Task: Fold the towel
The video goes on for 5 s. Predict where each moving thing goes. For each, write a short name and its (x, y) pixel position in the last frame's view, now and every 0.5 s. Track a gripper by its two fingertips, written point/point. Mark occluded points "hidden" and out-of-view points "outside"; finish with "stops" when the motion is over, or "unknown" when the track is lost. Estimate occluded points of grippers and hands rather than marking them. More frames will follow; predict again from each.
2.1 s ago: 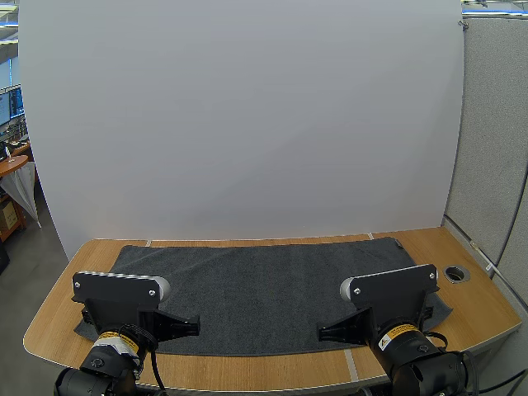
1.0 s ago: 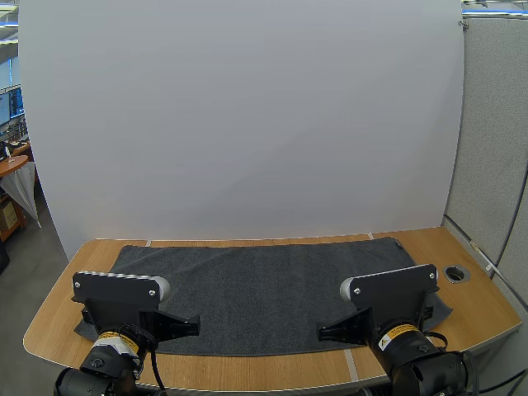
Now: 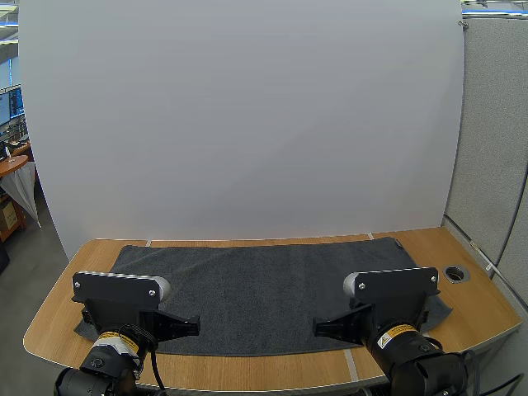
robot's left gripper: (155, 292)/(155, 292) (154, 287)/(154, 287) (140, 242)/(140, 242) (142, 256)/(142, 256) stops
robot's right gripper: (355, 304)/(355, 304) (361, 292)/(361, 292) (372, 240)/(372, 240) (385, 230)/(385, 230) (373, 247)/(427, 239) (373, 248)/(428, 238) (405, 251)/(457, 252) (404, 207)/(447, 209) (390, 223)/(423, 224) (390, 234)/(420, 234) (397, 235)/(425, 234)

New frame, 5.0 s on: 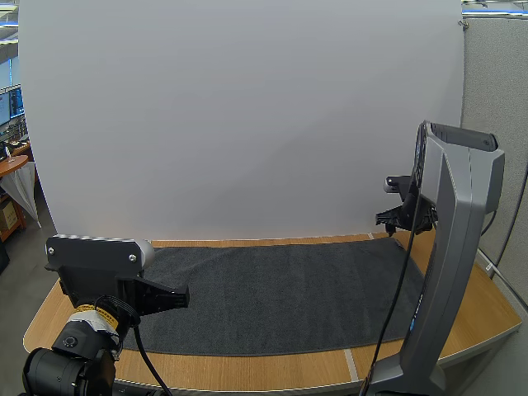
robot's right gripper: (397, 235)/(425, 234) (388, 234)/(414, 237) (398, 240)/(422, 245) (391, 236)/(414, 242) (383, 236)/(406, 242) (380, 235)/(402, 242) (380, 235)/(402, 242) (380, 235)/(402, 242) (383, 236)/(399, 241) (393, 238)/(393, 239) (379, 211)/(380, 211)

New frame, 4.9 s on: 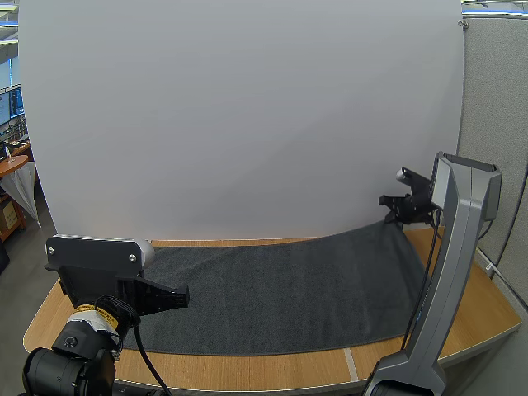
dark gray towel: (266, 295) (259, 292) (238, 291) (218, 295) (201, 295) (193, 297) (191, 297) (186, 297) (181, 296) (180, 298) (177, 299)
robot's right gripper: (387, 215)/(387, 215) (336, 186)/(337, 186) (273, 182)/(273, 182) (223, 191)/(223, 191) (175, 205)/(176, 205) (160, 212)/(160, 212) (165, 218)/(165, 218) (144, 213)/(144, 213) (116, 211)/(117, 210) (121, 221)/(121, 221) (124, 219)/(124, 219)

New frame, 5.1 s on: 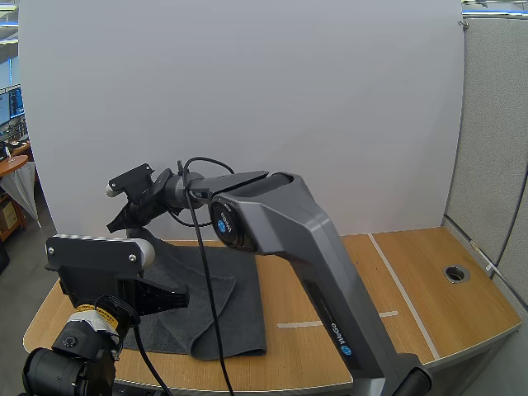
robot's right gripper: (124, 220)/(124, 220) (128, 236)/(128, 236) (125, 237)/(126, 237) (120, 238)/(120, 238) (111, 242)/(121, 234) (98, 235)/(120, 218) (107, 223)/(122, 209) (159, 193)/(159, 192) (207, 148)/(207, 148) (228, 154)/(228, 154) (268, 167)/(268, 167)

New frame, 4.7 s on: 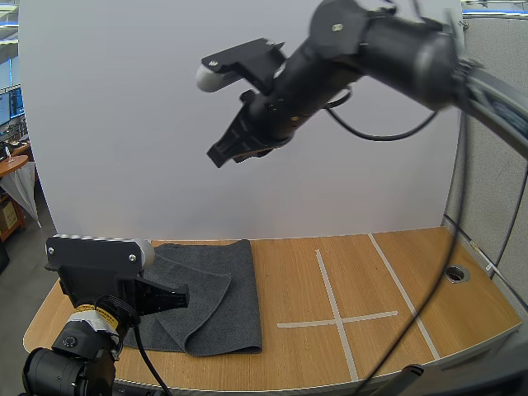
robot's left gripper: (142, 258)/(142, 258) (136, 247)/(136, 247) (135, 223)/(135, 223) (160, 243)/(160, 243) (199, 235)/(199, 235) (213, 253)/(235, 265) (214, 259)/(236, 271) (216, 260)/(237, 275) (218, 267)/(238, 281) (220, 262)/(239, 278) (226, 265)/(234, 272)
robot's right gripper: (240, 155)/(240, 155) (286, 168)/(286, 168) (321, 147)/(321, 147) (348, 140)/(348, 140) (358, 188)/(358, 188) (356, 227)/(356, 227) (354, 238)/(354, 238) (358, 237)/(358, 237) stops

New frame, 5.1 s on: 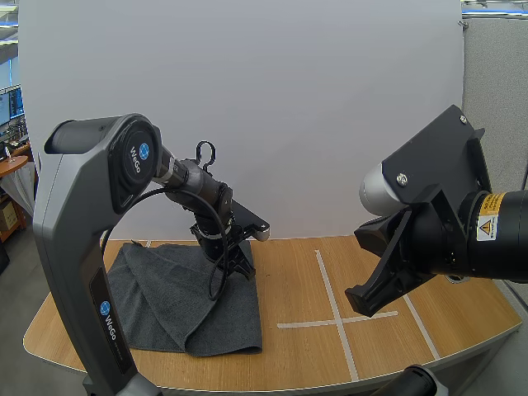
robot's left gripper: (227, 265)/(233, 271) (227, 273)/(227, 273) (206, 261)/(206, 261) (223, 254)/(238, 265) (225, 264)/(242, 278) (221, 264)/(238, 278) (220, 267)/(237, 280) (223, 273)/(236, 283) (222, 269)/(223, 269) (188, 274)/(188, 274) (137, 286)/(137, 286)

